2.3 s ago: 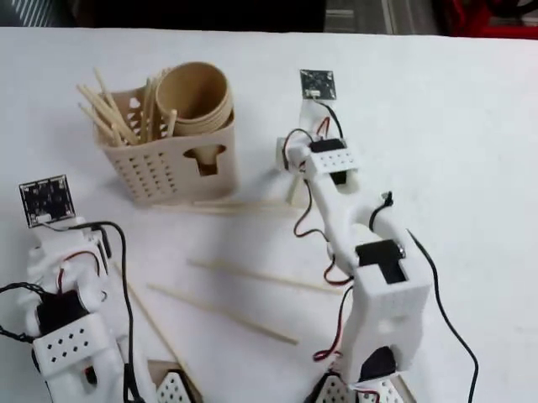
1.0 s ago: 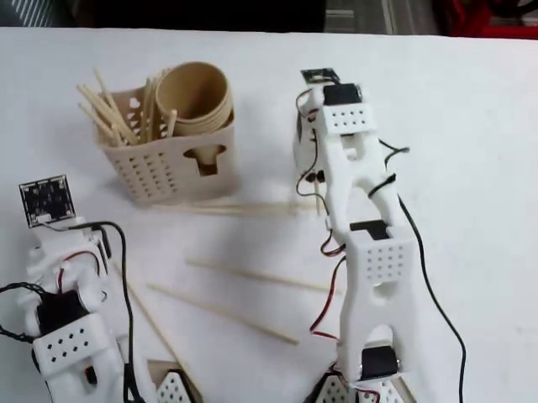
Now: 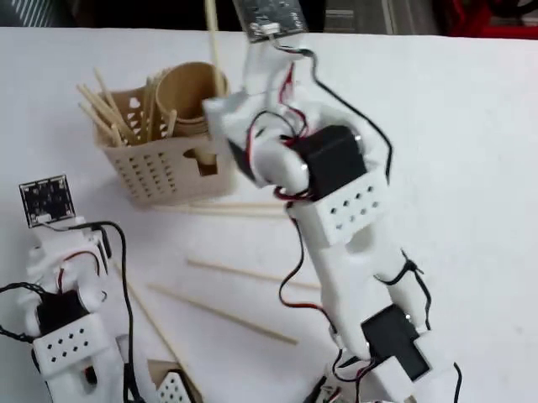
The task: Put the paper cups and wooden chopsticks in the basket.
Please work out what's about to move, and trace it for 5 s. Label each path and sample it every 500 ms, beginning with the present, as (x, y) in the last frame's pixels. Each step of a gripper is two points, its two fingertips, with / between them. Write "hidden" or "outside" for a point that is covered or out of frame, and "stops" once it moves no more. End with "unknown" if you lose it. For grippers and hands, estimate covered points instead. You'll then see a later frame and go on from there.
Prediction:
wooden chopstick: (220, 91) (142, 55) (114, 69) (129, 110) (137, 124) stops
wooden chopstick: (264, 276) (264, 276) (264, 276) (264, 276) (264, 276) (264, 276) (264, 276) (264, 277) (261, 287) (266, 277) (223, 218)
right gripper: (216, 102)/(225, 100) (134, 48)/(146, 45) (109, 71)/(118, 65) (111, 84)/(131, 69) (175, 102)/(198, 88) (254, 183)/(275, 170) (266, 251)/(285, 235) (251, 294)/(265, 274) (255, 291)/(259, 283) (258, 278)/(263, 270) (216, 220)/(223, 213)

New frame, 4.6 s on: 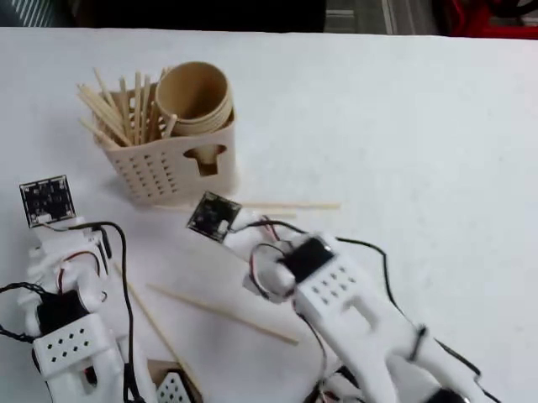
wooden chopstick: (266, 274) (216, 210) (142, 112) (129, 74) (142, 104) (143, 123) stops
left gripper: (82, 237)/(96, 234) (82, 237)/(96, 234) (82, 237)/(96, 234) (82, 237)/(96, 234) (82, 237)/(96, 234) (82, 237)/(96, 234) (83, 237)/(96, 234) (109, 240)/(122, 241) (169, 253)/(176, 266) (209, 279)/(205, 307) (229, 288)/(226, 309)
right gripper: (257, 272)/(262, 265) (210, 212)/(217, 205) (128, 102)/(138, 95) (108, 56)/(126, 44) (171, 85)/(191, 76) (274, 143)/(287, 138) (339, 193)/(346, 190) (337, 215)/(346, 211) (345, 215)/(354, 211) (353, 215)/(361, 211) (353, 215)/(361, 211)

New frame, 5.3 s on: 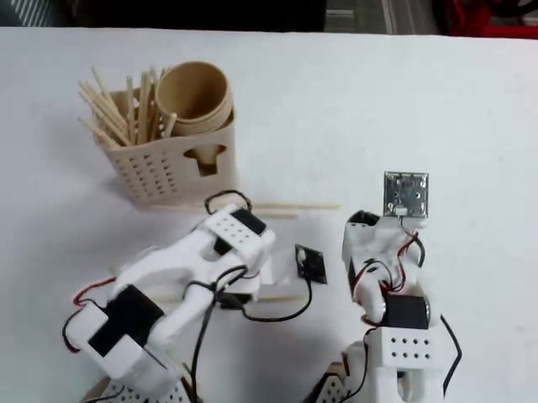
wooden chopstick: (227, 298) (224, 268) (196, 180) (141, 91) hidden hidden (116, 128) stops
left gripper: (235, 295)/(234, 302) (228, 263)/(229, 271) (194, 176)/(199, 183) (137, 79)/(147, 80) (114, 56)/(133, 57) (117, 76)/(148, 81) (181, 135)/(208, 153) (232, 178)/(245, 204) (249, 192)/(256, 215) (258, 200)/(262, 217) (267, 203)/(267, 215)
right gripper: (353, 215)/(361, 211) (353, 217)/(361, 212) (353, 217)/(361, 212) (353, 217)/(361, 212) (353, 217)/(361, 212) (353, 217)/(361, 212) (357, 216)/(365, 212) (374, 214)/(383, 211) (380, 214)/(390, 210) (384, 213)/(393, 210) (387, 212)/(396, 209)

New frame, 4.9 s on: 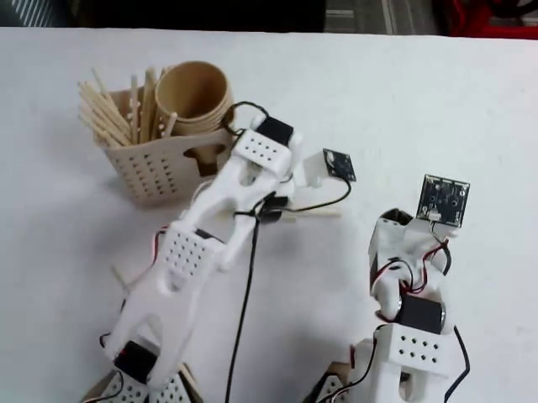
wooden chopstick: (267, 212) (279, 195) (273, 162) (220, 109) (145, 50) (142, 68) (140, 85) (137, 113) (134, 126) stops
wooden chopstick: (225, 214) (236, 209) (236, 183) (197, 134) (138, 80) (136, 91) (134, 103) (126, 119) (121, 126) stops
left gripper: (266, 206)/(266, 218) (273, 194)/(275, 204) (268, 162)/(272, 169) (219, 99)/(227, 103) (145, 25)/(160, 27) (138, 34)/(160, 36) (131, 43)/(161, 44) (108, 72)/(143, 74) (53, 143)/(91, 142) (23, 191)/(62, 185) (18, 210)/(58, 200)
right gripper: (387, 212)/(396, 209) (387, 212)/(396, 209) (387, 212)/(396, 209) (387, 212)/(396, 209) (387, 212)/(396, 209) (387, 212)/(396, 209) (387, 212)/(396, 209) (381, 212)/(390, 209) (337, 214)/(345, 210) (263, 237)/(273, 229) (186, 275)/(198, 258)

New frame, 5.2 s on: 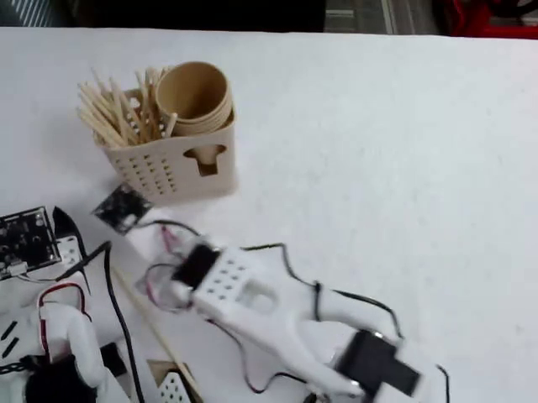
wooden chopstick: (157, 331) (155, 332) (154, 327) (174, 308) (219, 272) (238, 270) (229, 238) (180, 141) (138, 87) (107, 71) (141, 119)
left gripper: (17, 217)/(56, 207) (10, 227)/(43, 216) (10, 227)/(42, 217) (11, 226)/(43, 217) (12, 225)/(44, 215) (99, 208)/(122, 207) (159, 230)/(174, 233) (174, 236)/(186, 239) stops
right gripper: (156, 290)/(168, 270) (134, 311)/(145, 293) (136, 306)/(143, 298) (156, 285)/(163, 280) (197, 238)/(204, 233) (216, 234)/(224, 229) (210, 206)/(221, 200) (160, 104)/(173, 97) (119, 55)/(131, 48) (92, 52)/(101, 46) (120, 74)/(129, 69)

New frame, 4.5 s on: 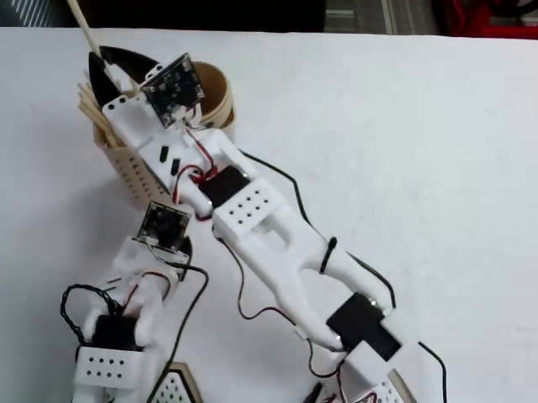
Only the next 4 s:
wooden chopstick: (107, 71) (141, 119) (148, 122) stops
left gripper: (176, 234)/(188, 237) (176, 234)/(188, 237) (176, 234)/(188, 237) (163, 224)/(175, 226) (160, 224)/(172, 226) (160, 227)/(172, 229) (152, 244)/(164, 246) (141, 265)/(155, 268) (141, 265)/(155, 268)
right gripper: (92, 52)/(101, 46) (120, 74)/(129, 69) (245, 99)/(254, 96) (308, 148)/(316, 146) (319, 191)/(328, 189) (322, 231)/(331, 230) (324, 257)/(333, 256) (324, 281)/(334, 279) (324, 281)/(334, 279)

